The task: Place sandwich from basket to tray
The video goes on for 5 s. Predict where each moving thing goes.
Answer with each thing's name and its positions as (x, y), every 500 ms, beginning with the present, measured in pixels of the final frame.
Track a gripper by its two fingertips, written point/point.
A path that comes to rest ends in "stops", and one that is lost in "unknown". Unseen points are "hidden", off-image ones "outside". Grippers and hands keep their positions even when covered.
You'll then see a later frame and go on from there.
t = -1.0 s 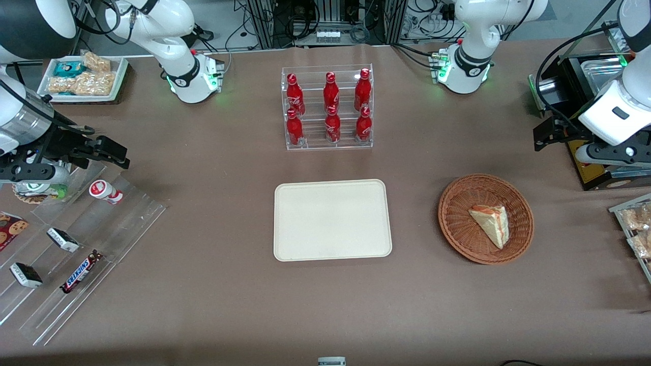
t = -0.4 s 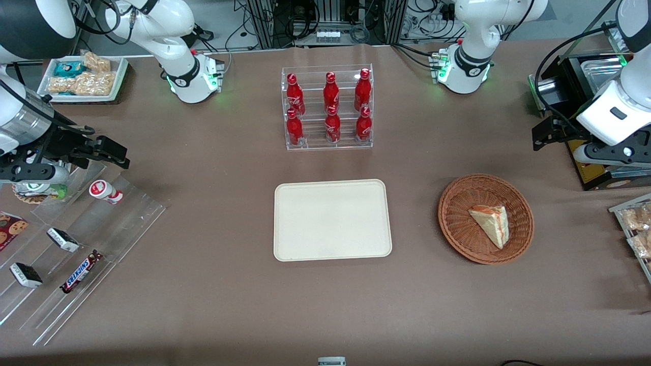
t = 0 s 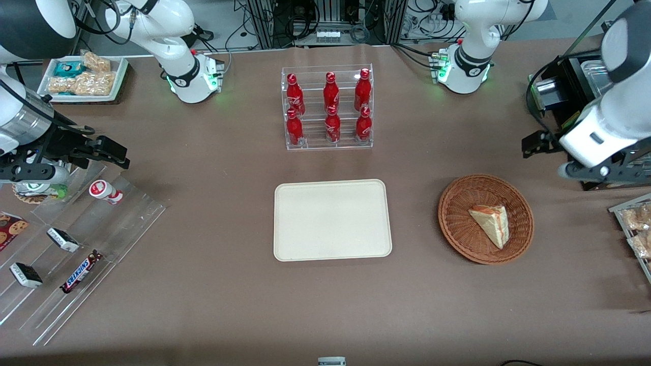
triangular sandwich: (491, 224) (491, 224) (491, 224) (491, 224) (456, 225) (405, 226) (353, 227) (332, 227) stops
gripper: (525, 156)/(566, 159) (500, 196)/(534, 197) (495, 215)/(521, 203) (489, 225)/(505, 209) (489, 223)/(495, 218) (412, 222)/(416, 220) (348, 220)/(353, 219) (329, 213)/(333, 213) (323, 217)/(337, 216) (336, 197)/(369, 189) (407, 207)/(440, 195)

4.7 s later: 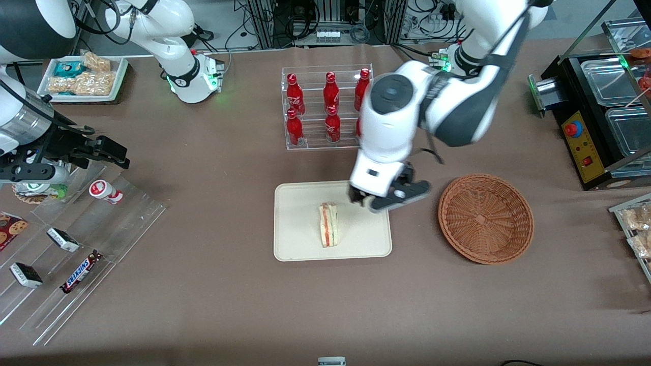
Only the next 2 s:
gripper: (362, 204)/(395, 192) (431, 199)/(465, 187) (475, 174)/(512, 167) (531, 141)/(574, 141) (540, 142)/(583, 143)

